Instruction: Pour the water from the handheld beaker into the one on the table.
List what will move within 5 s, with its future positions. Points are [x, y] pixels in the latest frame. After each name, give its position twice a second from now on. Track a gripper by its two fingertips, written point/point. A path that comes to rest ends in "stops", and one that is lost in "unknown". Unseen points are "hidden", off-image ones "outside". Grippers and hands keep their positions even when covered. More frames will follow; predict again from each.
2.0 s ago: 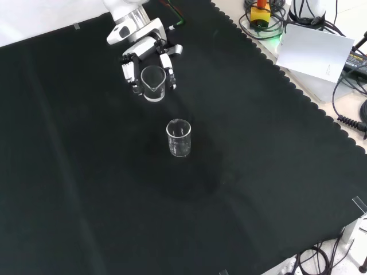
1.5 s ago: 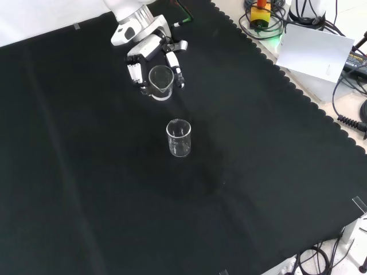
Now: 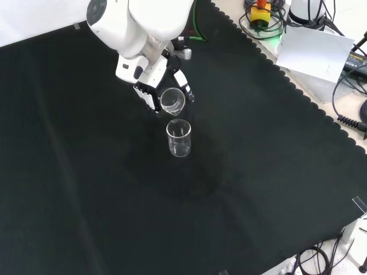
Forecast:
clear glass beaker with spout: [172, 100] [173, 100] [174, 101] [177, 103] [178, 104] stops
white and black robot gripper: [159, 113]/[192, 101] [160, 115]/[193, 101] [162, 116]/[195, 101] [164, 118]/[197, 103] [166, 120]/[200, 104] stops

